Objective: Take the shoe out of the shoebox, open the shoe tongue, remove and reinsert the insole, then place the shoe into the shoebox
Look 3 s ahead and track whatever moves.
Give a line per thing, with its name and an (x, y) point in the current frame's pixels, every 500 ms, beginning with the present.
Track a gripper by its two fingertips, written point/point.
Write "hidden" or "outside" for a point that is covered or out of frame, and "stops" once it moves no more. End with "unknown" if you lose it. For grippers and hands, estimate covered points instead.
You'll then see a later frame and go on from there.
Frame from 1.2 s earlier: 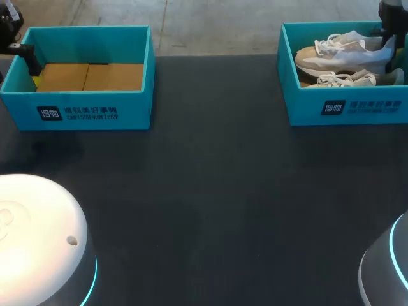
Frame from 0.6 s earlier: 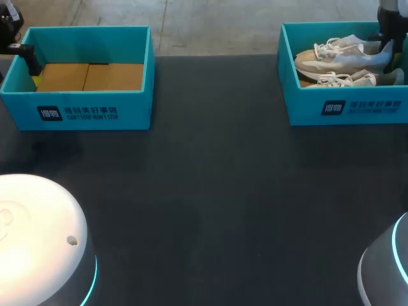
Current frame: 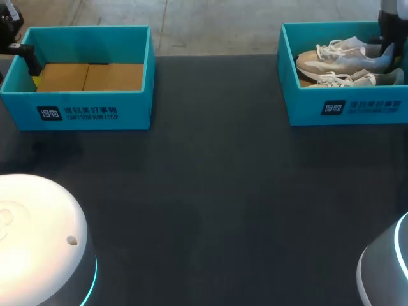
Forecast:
robot's right gripper: (387, 64)/(392, 63) (383, 63)/(394, 62) (372, 60)/(400, 57) (376, 47)/(405, 44) (374, 35)/(405, 32) (372, 25)/(404, 23) (367, 27)/(401, 25)

